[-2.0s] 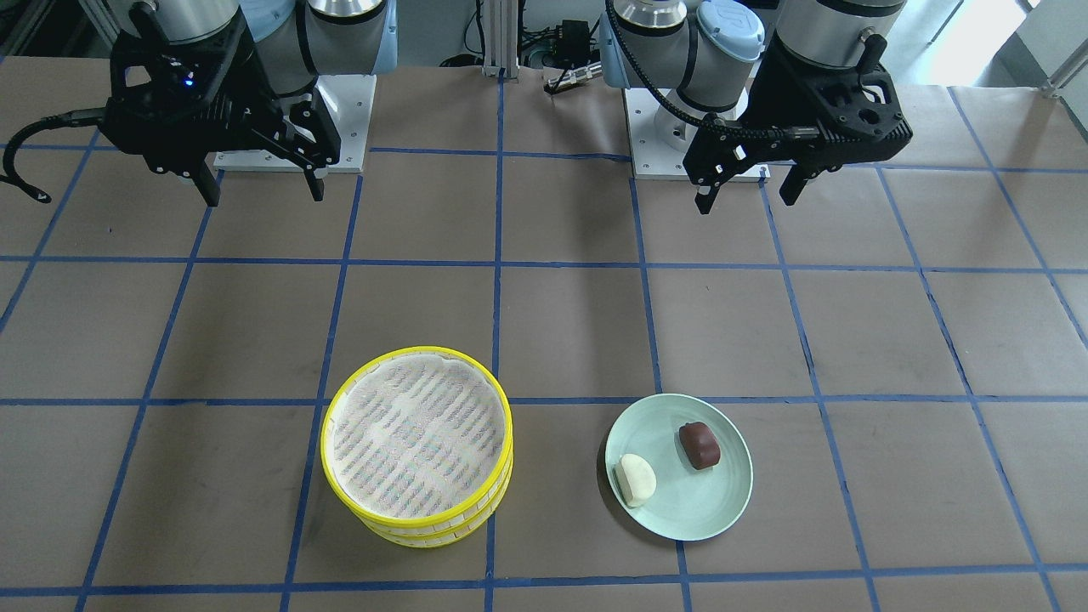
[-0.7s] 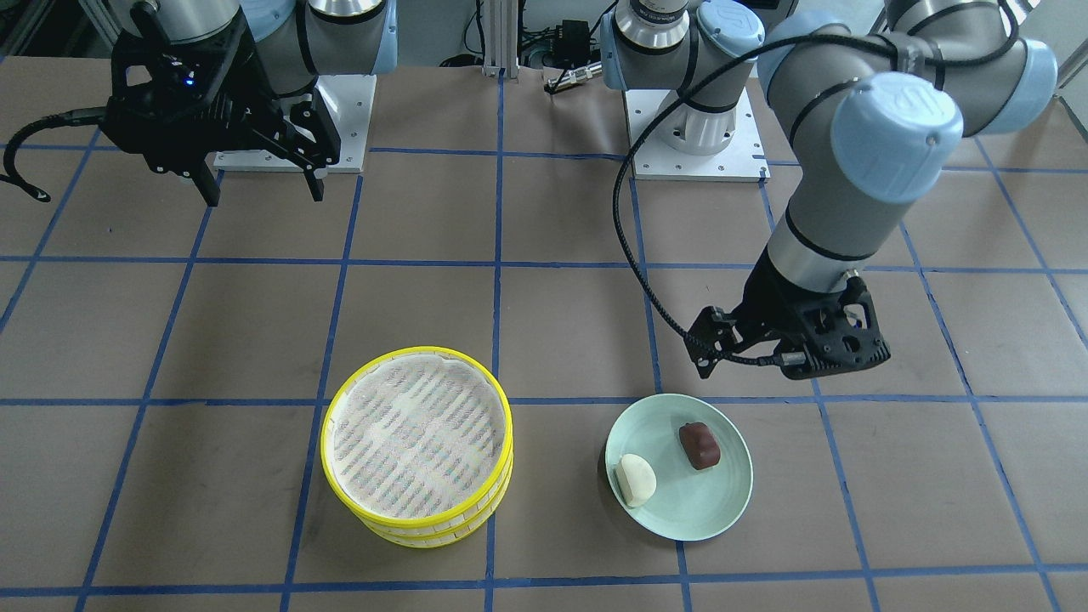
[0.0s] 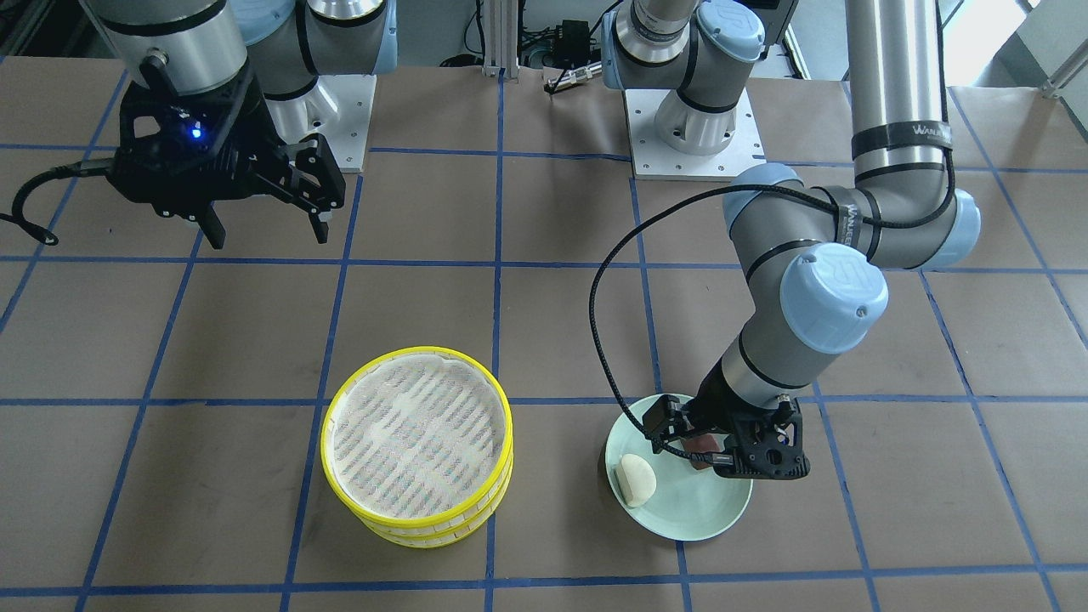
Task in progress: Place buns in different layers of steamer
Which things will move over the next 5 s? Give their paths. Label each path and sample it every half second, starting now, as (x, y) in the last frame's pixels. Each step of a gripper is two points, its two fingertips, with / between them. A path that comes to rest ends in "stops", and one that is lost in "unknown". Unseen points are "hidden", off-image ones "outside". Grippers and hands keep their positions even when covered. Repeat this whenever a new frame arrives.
yellow steamer layer with white cloth liner: (416, 440) (416, 440) (416, 440) (416, 440) (416, 440) (416, 440) (416, 439) (406, 431) (395, 422) (326, 414) (212, 409)
white bun: (636, 479) (636, 479) (636, 479) (636, 479) (643, 474) (656, 463) (668, 452) (667, 436) (665, 420) (633, 406) (558, 409)
robot's left gripper: (724, 449)/(657, 447) (694, 474)/(632, 469) (681, 478)/(624, 474) (678, 480)/(622, 478) (667, 482)/(629, 481) (656, 479)/(650, 479) (675, 448)/(669, 448) (680, 419)/(674, 419) (677, 410)/(671, 409) (646, 405)/(640, 404) (557, 392)/(551, 391)
robot's right gripper: (322, 242)/(228, 247) (350, 332)/(266, 334) (362, 392)/(284, 393) (368, 416)/(294, 417) (372, 424)/(300, 425) (364, 439)/(291, 439) (352, 441)/(315, 441) (326, 431)/(320, 431) (319, 425)/(313, 425) (252, 411)/(245, 411) (95, 399)/(88, 399)

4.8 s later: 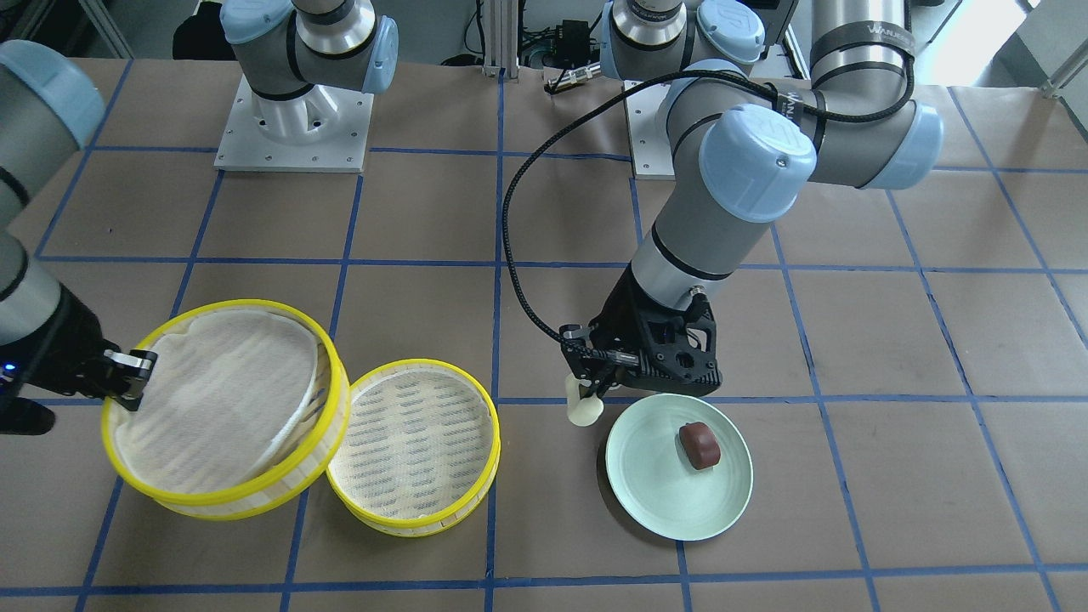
yellow steamer layer with white cloth liner: (226, 410) (191, 407) (155, 405) (149, 404) (149, 403) (151, 403) (191, 412) (258, 428) (327, 437) (397, 445) (404, 441)
white bun: (583, 401) (520, 421) (457, 441) (444, 437) (445, 427) (414, 462) (398, 481) (398, 481) hidden hidden hidden
robot's left gripper: (591, 397)/(585, 397) (496, 398)/(490, 397) (453, 441)/(448, 439) (443, 435)/(422, 430) (457, 422)/(391, 409) (446, 413)/(380, 401) (515, 423)/(447, 417) (676, 408)/(609, 420) (738, 399)/(677, 420) (731, 415)/(672, 434) (730, 425)/(675, 443)
robot's right gripper: (143, 404)/(136, 404) (68, 399)/(61, 398) (60, 395)/(53, 395) (62, 394)/(56, 394) (64, 394)/(57, 394) (65, 394)/(58, 393) (74, 393)/(68, 392) (175, 410)/(168, 409) (303, 434)/(297, 432) (326, 428)/(320, 427) (326, 419)/(320, 418)

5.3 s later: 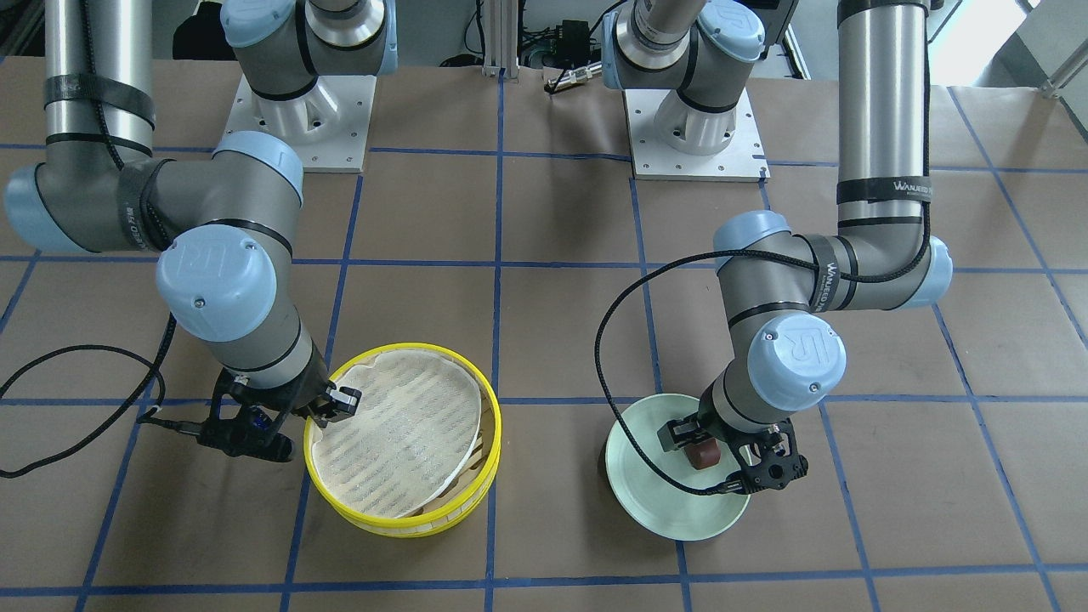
brown bun: (699, 445) (700, 447) (702, 449) (707, 449) (712, 450) (717, 450) (722, 449) stops
robot's left gripper: (726, 428)/(677, 443) (722, 431)/(677, 446) (702, 440)/(690, 444) (706, 442)/(699, 444) (710, 442)/(704, 444) (712, 441)/(706, 444) (725, 439)/(719, 441) stops

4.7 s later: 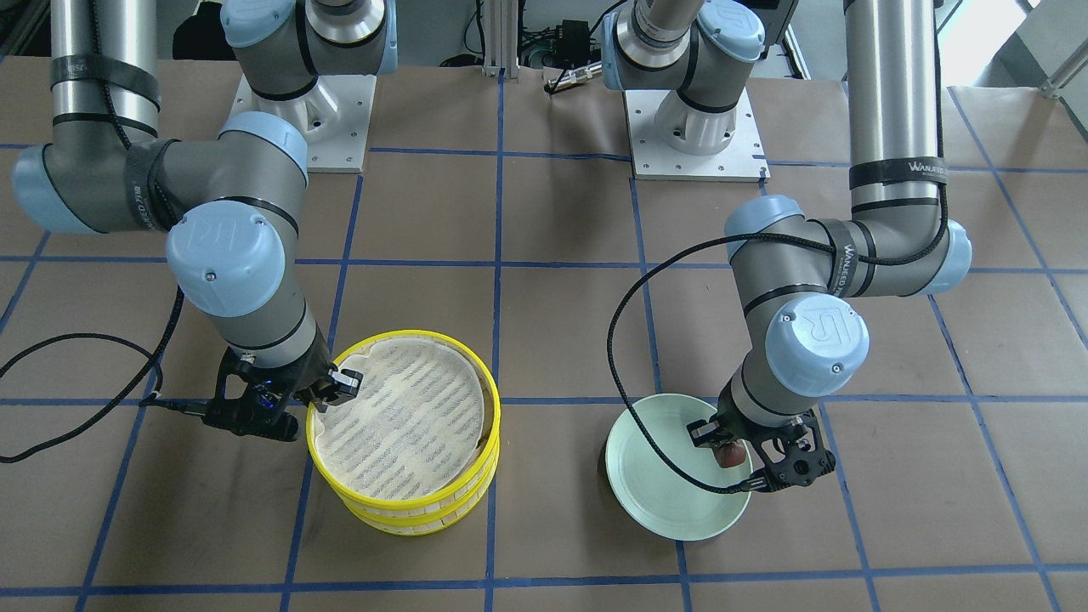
brown bun: (729, 447) (731, 445) (732, 442) (732, 439) (723, 433) (627, 419) (536, 408) (457, 403) (421, 402) (412, 404) (403, 406)
robot's left gripper: (725, 438)/(718, 441) (725, 436)/(719, 439) (729, 437)/(722, 439) (729, 428)/(722, 430) (723, 426)/(717, 428) (664, 420)/(657, 422) (522, 390)/(515, 391) (440, 380)/(433, 381) (435, 399)/(408, 401) (451, 386)/(385, 394) (443, 380)/(375, 387)
robot's right gripper: (325, 404)/(319, 403) (325, 405)/(319, 404) (323, 407)/(317, 406) (326, 409)/(316, 407) (339, 411)/(297, 404) (301, 383)/(237, 372) (276, 297)/(191, 282) (279, 255)/(193, 243) (265, 244)/(175, 234) stops

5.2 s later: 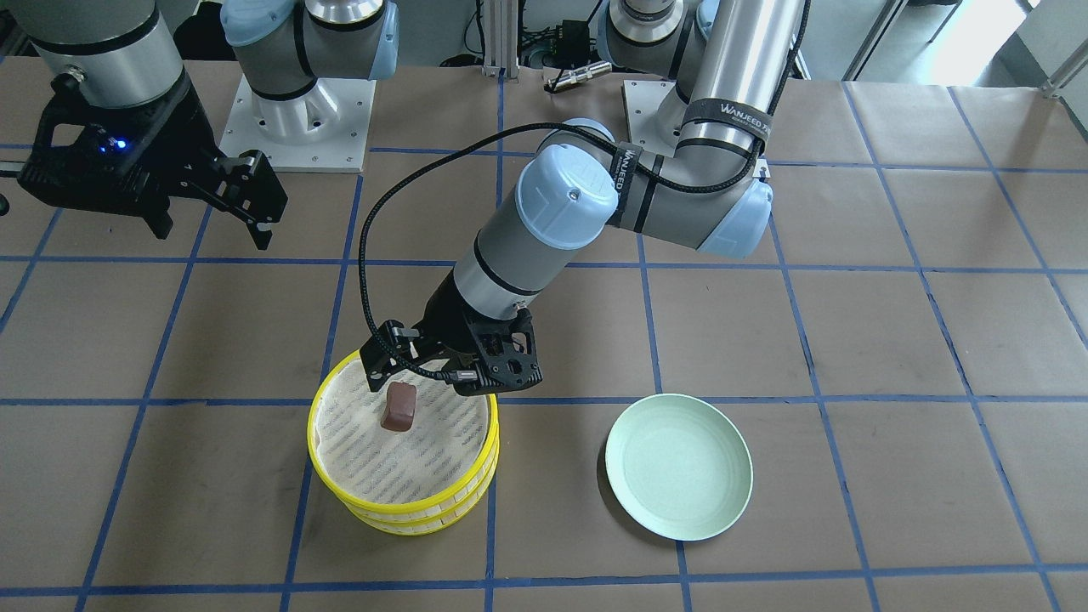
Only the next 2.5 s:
robot's left gripper: (441, 378)/(372, 385) (533, 366)/(461, 371) (724, 297)/(648, 305) (768, 231)/(693, 241) (769, 206)/(694, 216) (767, 208)/(693, 217)
robot's right gripper: (264, 244)/(173, 234) (265, 243)/(175, 234) (281, 239)/(188, 231) (302, 231)/(209, 226) stops

